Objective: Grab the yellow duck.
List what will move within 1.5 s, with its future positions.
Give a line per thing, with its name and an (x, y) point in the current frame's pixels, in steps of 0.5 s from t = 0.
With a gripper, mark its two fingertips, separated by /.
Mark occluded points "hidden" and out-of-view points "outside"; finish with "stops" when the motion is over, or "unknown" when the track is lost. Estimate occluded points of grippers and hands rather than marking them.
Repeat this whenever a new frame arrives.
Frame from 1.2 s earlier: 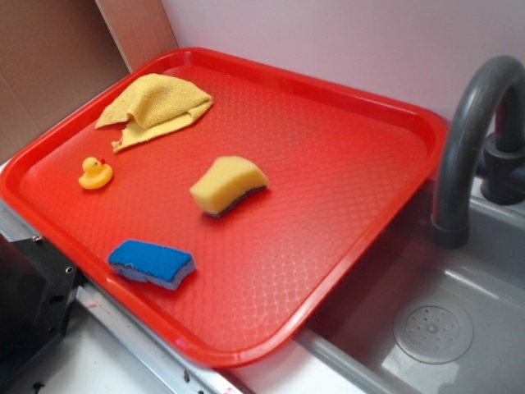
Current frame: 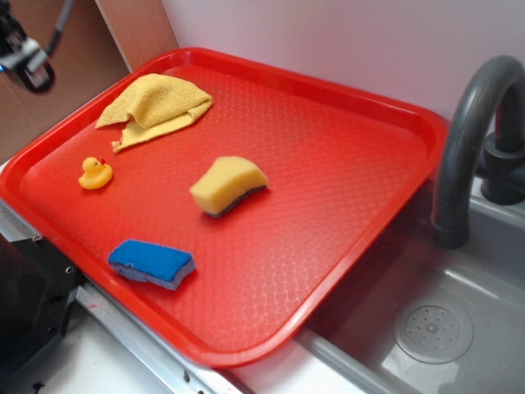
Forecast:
robot's right gripper: (5, 62)/(42, 78) (53, 107)/(88, 130) (78, 149)/(109, 174) (87, 171)/(113, 198)

